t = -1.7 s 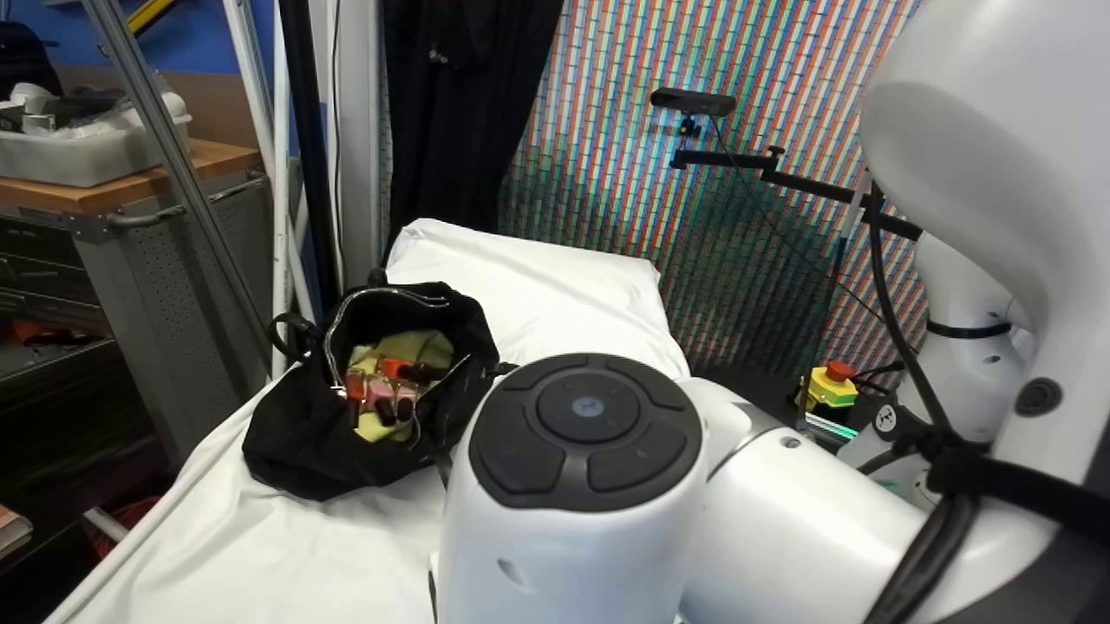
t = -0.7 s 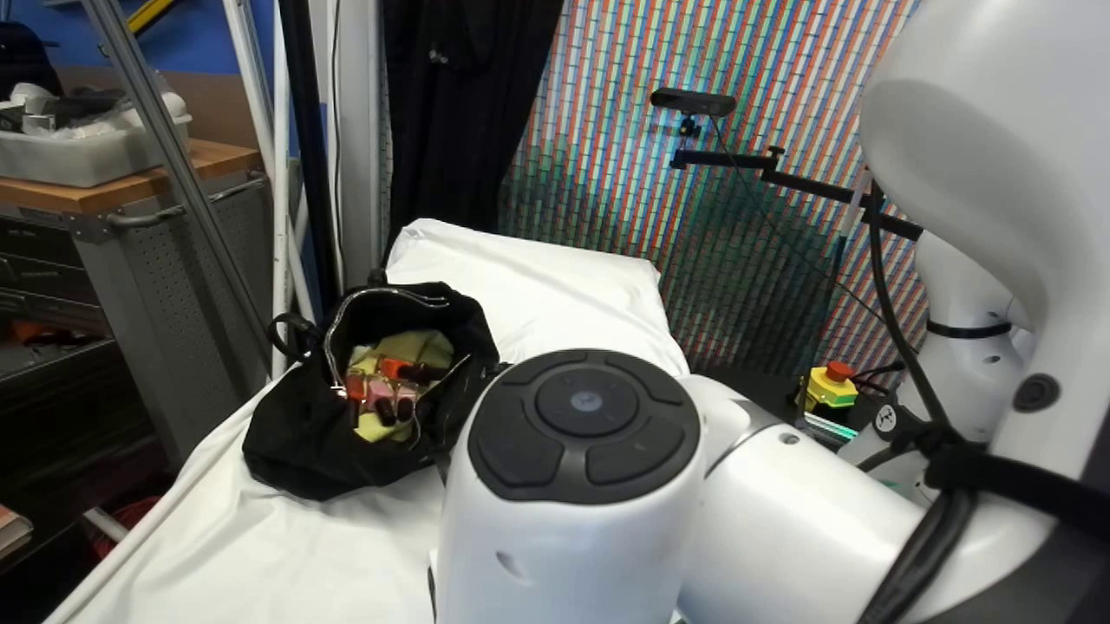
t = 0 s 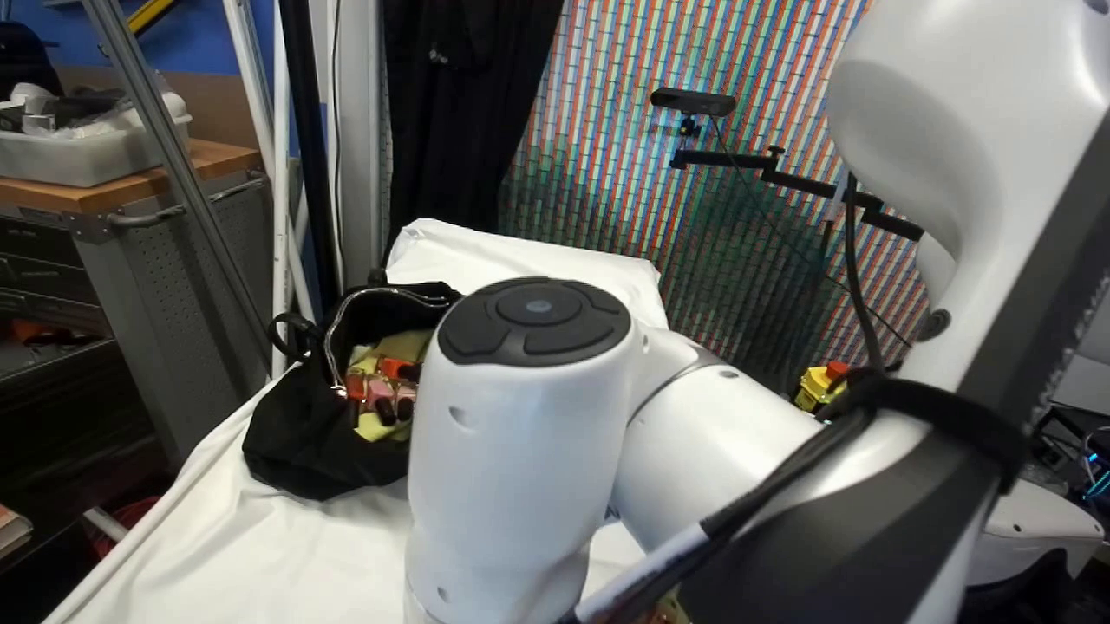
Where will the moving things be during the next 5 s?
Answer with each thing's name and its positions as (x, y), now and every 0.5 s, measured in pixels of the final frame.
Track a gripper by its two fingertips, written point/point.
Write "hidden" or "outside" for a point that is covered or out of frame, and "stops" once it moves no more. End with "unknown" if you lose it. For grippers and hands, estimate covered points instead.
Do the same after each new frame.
coral nail polish bottle: hidden hidden (417, 447) (405, 415) (393, 384) (389, 375) (391, 383) (392, 387) (393, 387) (394, 387) hidden
gripper: outside (436, 561)/(403, 593) (418, 409)/(389, 423) (417, 347)/(390, 355) (401, 334)/(374, 341) (409, 335)/(351, 350) (417, 356)/(349, 380) (452, 396)/(379, 432) (488, 466)/(409, 529) (511, 540)/outside (466, 570)/outside

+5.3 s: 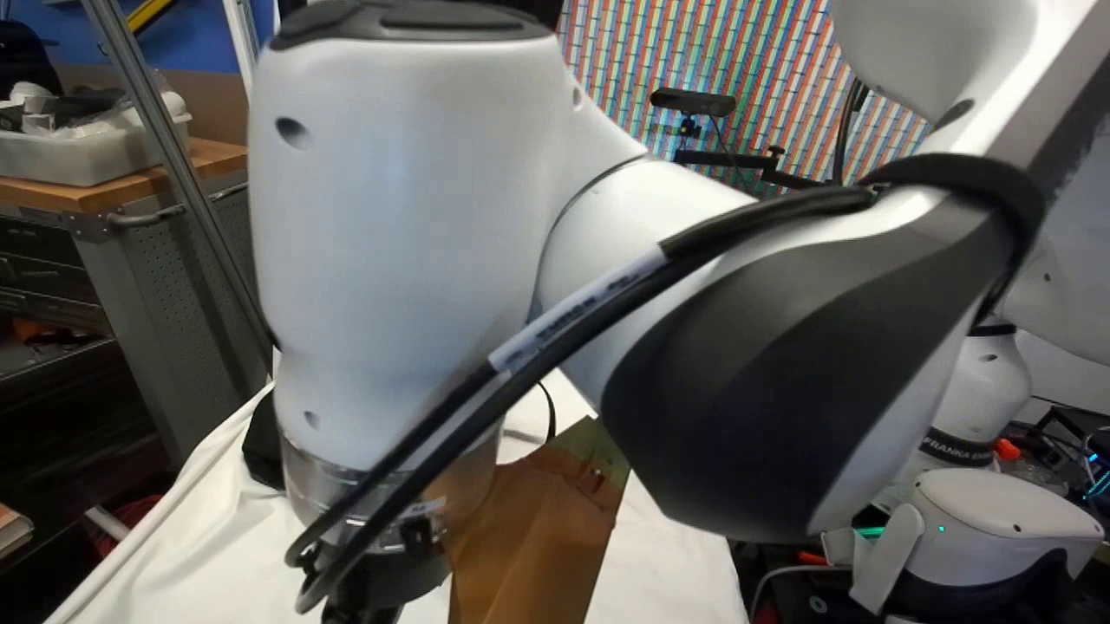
gripper: (426, 576)/outside (369, 611)/outside outside outside outside outside outside outside outside outside outside

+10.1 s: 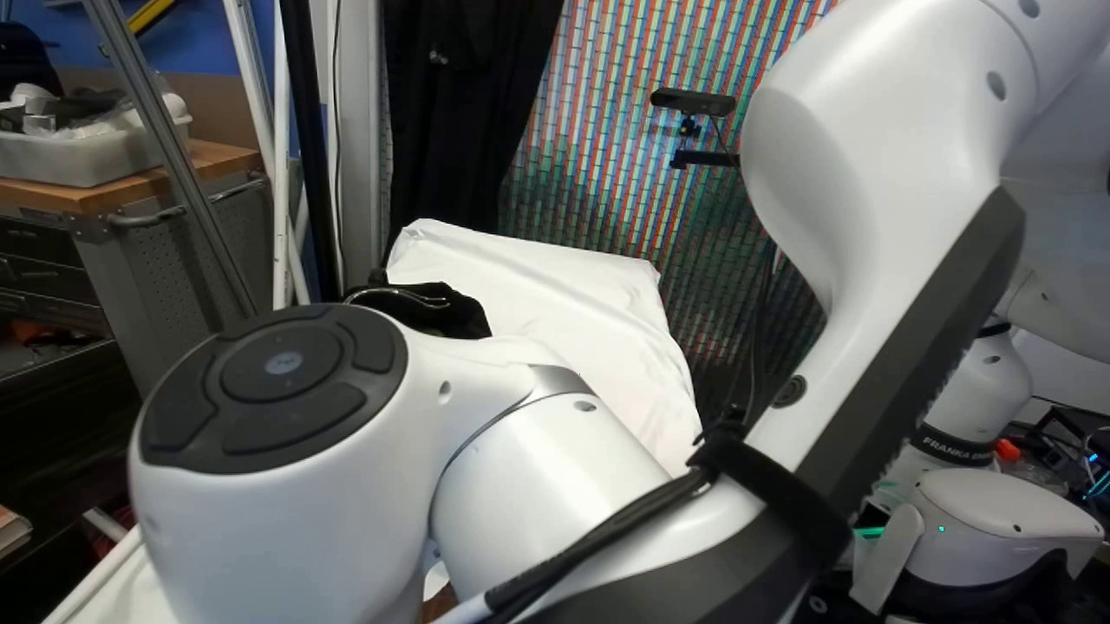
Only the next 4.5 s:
pale pink nail polish bottle: hidden hidden (337, 513) (361, 384) (388, 320) (406, 323) (421, 363) stops
gripper: outside outside (334, 492)/(302, 529) (362, 369)/(333, 387) (392, 313)/(366, 324) (412, 303)/(380, 316) (425, 300)/(368, 324) (479, 331)/(434, 372) (577, 317)/(549, 363) (644, 300)/(636, 344)

